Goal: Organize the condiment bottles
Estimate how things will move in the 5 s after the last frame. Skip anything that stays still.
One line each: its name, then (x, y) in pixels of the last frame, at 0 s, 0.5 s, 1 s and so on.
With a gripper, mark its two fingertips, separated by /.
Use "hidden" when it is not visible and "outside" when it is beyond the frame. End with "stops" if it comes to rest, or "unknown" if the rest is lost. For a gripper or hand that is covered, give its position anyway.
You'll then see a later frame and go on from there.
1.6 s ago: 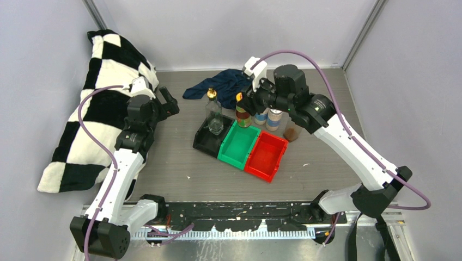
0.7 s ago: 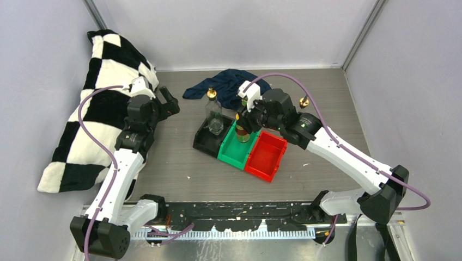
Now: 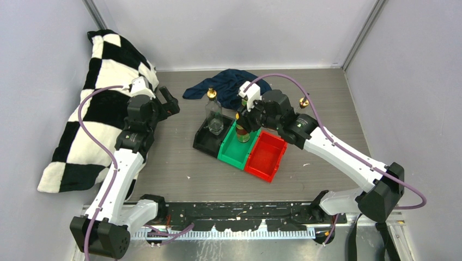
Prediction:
robot's right gripper: (238, 121)/(244, 114) (239, 116)/(245, 111) (238, 119)/(244, 114) (239, 119)/(245, 114) (240, 119)/(246, 114) (241, 120)/(246, 116) (241, 121)/(246, 116) (240, 120)/(246, 115) (240, 120)/(246, 115) (238, 119)/(248, 111) (236, 110)/(248, 101)

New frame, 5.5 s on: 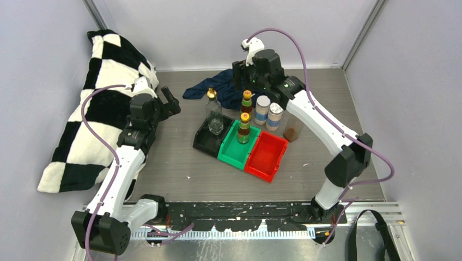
robot's right gripper: (233, 80)/(248, 75) (239, 88)/(255, 84) (242, 88)/(257, 85) (242, 94)/(256, 91) (241, 97)/(255, 93) (241, 98)/(253, 95) (243, 98)/(250, 96) stops

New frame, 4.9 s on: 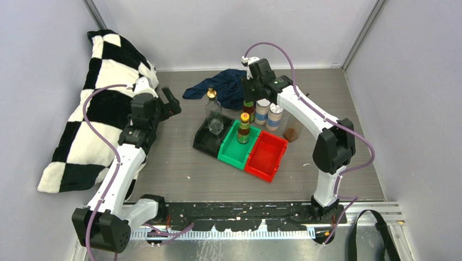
yellow-capped sauce bottle: (248, 109) (248, 107) (244, 105) (242, 105) (241, 102) (239, 102) (236, 104) (232, 107) (231, 111) (229, 115) (227, 120)
robot's right gripper: (245, 98)/(253, 96) (245, 97)/(252, 94) (241, 96)/(248, 93) (237, 95)/(245, 92) (236, 92)/(243, 88) (233, 92)/(240, 88) (229, 96)/(237, 91) (225, 100)/(232, 95) (225, 103)/(232, 97) (224, 106)/(231, 101) (221, 111)/(228, 106)

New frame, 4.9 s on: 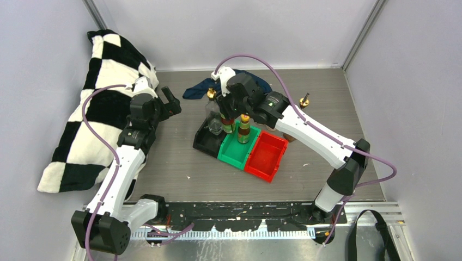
yellow-capped sauce bottle: (227, 119) (226, 124) (227, 130) (229, 136) (230, 139) (232, 140) (233, 141) stops
robot's right gripper: (222, 110)/(229, 105) (219, 116)/(226, 110) (220, 124)/(227, 118) (225, 130)/(232, 124) (226, 132)/(233, 126) (228, 133)/(235, 127) (228, 134)/(235, 128) (230, 136)/(237, 130) (231, 137)/(238, 131) (233, 135)/(240, 129) (234, 133)/(241, 128)

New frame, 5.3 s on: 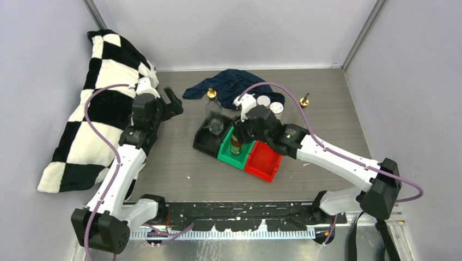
robot's right gripper: (234, 132)/(241, 128) (234, 134)/(241, 130) (234, 135)/(240, 130) (234, 134)/(240, 130) (234, 135)/(241, 131) (234, 134)/(241, 130) (233, 134)/(240, 130) (230, 132)/(239, 127) (228, 126)/(238, 120) (225, 101)/(241, 92) (241, 80)/(261, 74)

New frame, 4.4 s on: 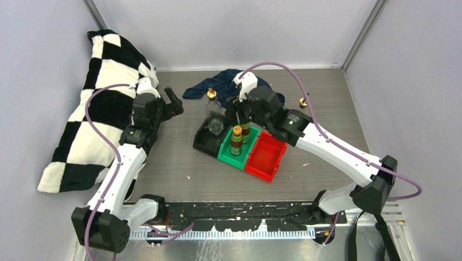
robot's left gripper: (160, 108)/(180, 101) (160, 108)/(180, 101) (159, 108)/(180, 100) (160, 107)/(181, 100) (154, 93)/(176, 86) (163, 73)/(185, 73) (157, 82)/(180, 78) (154, 88)/(177, 82) stops
robot's right gripper: (226, 113)/(240, 105) (234, 81)/(254, 73) (252, 82)/(271, 79) (253, 88)/(272, 86) (256, 51)/(275, 50) (249, 61)/(269, 59) (251, 79)/(272, 79) (253, 88)/(274, 87) (254, 97)/(275, 96) (253, 101)/(274, 99) (253, 101)/(273, 99)

